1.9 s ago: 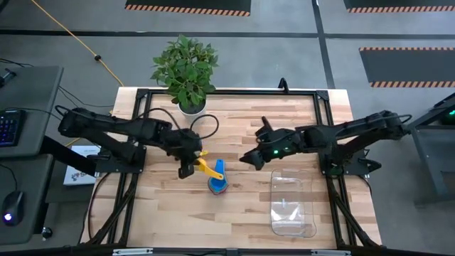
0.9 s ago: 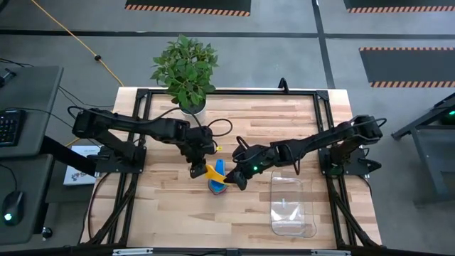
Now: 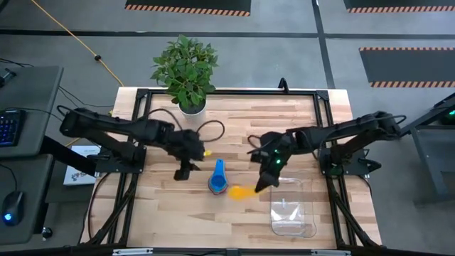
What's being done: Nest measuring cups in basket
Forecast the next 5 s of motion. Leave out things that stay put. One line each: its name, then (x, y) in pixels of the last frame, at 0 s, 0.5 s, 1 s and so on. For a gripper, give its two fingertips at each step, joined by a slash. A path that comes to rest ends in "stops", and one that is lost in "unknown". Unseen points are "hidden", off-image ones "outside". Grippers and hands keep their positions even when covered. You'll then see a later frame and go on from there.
yellow measuring cup: (243, 192) (229, 206) (220, 197) (219, 196) (220, 197) (221, 197) (213, 174) (214, 172) (219, 170) (219, 173) (219, 176)
robot's left gripper: (201, 161)/(200, 169) (226, 178)/(220, 185) (231, 177)/(227, 182) (228, 189)/(225, 193) (225, 194)/(225, 194) (224, 191)/(224, 191) (209, 167)/(209, 168) (214, 171)/(214, 171) (220, 167)/(220, 167) (218, 171)/(218, 172) (217, 174)/(216, 176)
robot's right gripper: (257, 190)/(257, 190) (244, 204)/(244, 204) (235, 192)/(235, 192) (235, 186)/(235, 186) (231, 184)/(231, 185) (224, 172)/(224, 173) (230, 163)/(228, 165) (229, 157)/(226, 159) (224, 170)/(223, 171) stops

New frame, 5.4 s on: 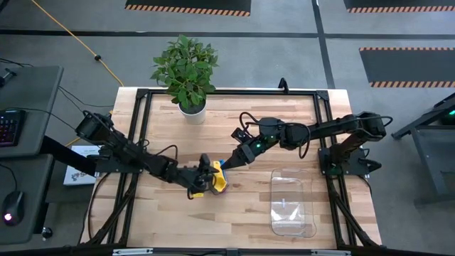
robot's left gripper: (219, 172)/(216, 178) (218, 173)/(215, 179) (207, 170)/(203, 176) (196, 192)/(196, 192) (202, 186)/(202, 186) (208, 170)/(208, 170) (214, 162)/(214, 162) (212, 151)/(212, 151) (198, 136)/(198, 136) (200, 134)/(200, 134) (200, 131)/(200, 131)
robot's right gripper: (222, 168)/(221, 168) (222, 168)/(221, 168) (222, 169)/(222, 169) (224, 171)/(223, 171) (224, 171)/(224, 170) (224, 171)/(224, 170) (224, 171)/(224, 170) (225, 172)/(224, 170) (232, 174)/(229, 171) (255, 163)/(253, 158) (280, 147)/(280, 142)

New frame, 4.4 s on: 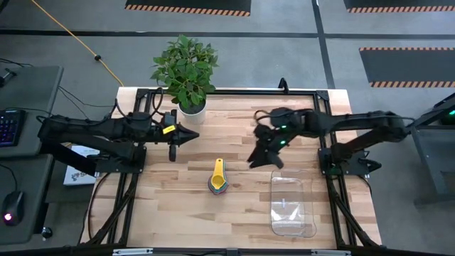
robot's left gripper: (199, 135)/(199, 135) (200, 132)/(200, 132) (200, 130)/(200, 130) (198, 139)/(198, 139) (190, 138)/(190, 138) (189, 138)/(189, 138) (190, 134)/(190, 134) stops
robot's right gripper: (249, 167)/(247, 163) (277, 147)/(277, 141) (267, 151)/(268, 149) (238, 160)/(244, 159) (219, 169)/(229, 168) (215, 173)/(225, 171) (211, 176)/(220, 174) (214, 176)/(221, 174) (210, 175)/(216, 173) (208, 177)/(214, 175) (206, 178)/(213, 177)

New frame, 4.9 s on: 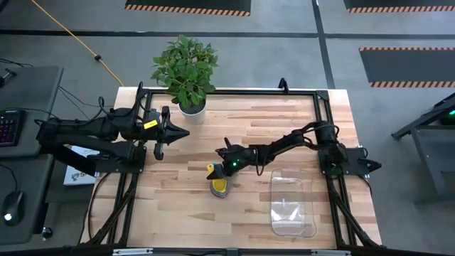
yellow measuring cup: (217, 180) (217, 182) (217, 186) (215, 190) (215, 192) (217, 191) (249, 181) (278, 180) (293, 187) (289, 200) (284, 213)
blue-topped stack of measuring cups: (219, 183) (219, 185) (218, 189) (217, 194) (217, 196) (219, 195) (252, 180) (280, 180) (294, 188) (290, 201) (287, 213)
robot's right gripper: (207, 178)/(214, 177) (206, 182)/(214, 182) (202, 184)/(210, 184) (198, 192)/(206, 191) (200, 194)/(206, 193) (205, 195)/(206, 195) (230, 182)/(230, 180) (270, 179)/(271, 179) (279, 185)/(280, 185) (278, 202)/(279, 201) (271, 210)/(272, 209)

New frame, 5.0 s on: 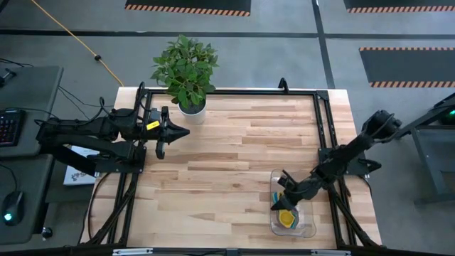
robot's left gripper: (190, 132)/(190, 132) (190, 132)/(190, 132) (190, 132)/(190, 132) (190, 132)/(190, 132) (190, 133)/(190, 133) (190, 133)/(190, 133) (190, 134)/(190, 134) (190, 134)/(190, 134) (190, 136)/(190, 136) (186, 131)/(186, 131) (175, 121)/(175, 121)
robot's right gripper: (271, 210)/(272, 209) (270, 211)/(272, 209) (271, 214)/(276, 213) (272, 215)/(277, 214) (271, 206)/(278, 204) (268, 201)/(276, 200) (269, 198)/(278, 197) (271, 187)/(279, 186) (274, 179)/(279, 179) (278, 134)/(277, 133) (266, 138)/(266, 138)

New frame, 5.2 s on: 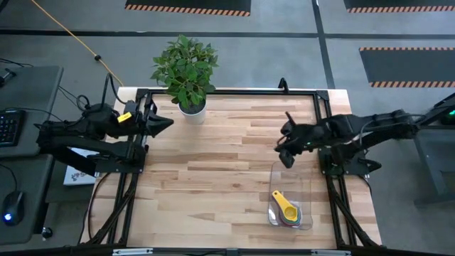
robot's left gripper: (175, 121)/(175, 121) (175, 120)/(175, 120) (175, 120)/(175, 120) (176, 122)/(176, 122) (174, 126)/(174, 126) (164, 131)/(164, 131) (169, 136)/(169, 136) (173, 137)/(173, 137) (176, 140)/(176, 140) stops
robot's right gripper: (273, 149)/(274, 149) (284, 162)/(284, 162) (290, 165)/(290, 165) (290, 165)/(290, 165) (283, 164)/(283, 164) (279, 157)/(279, 157) (274, 157)/(274, 157) (273, 156)/(273, 156) (292, 160)/(292, 160) (280, 159)/(280, 159) (279, 142)/(279, 142)

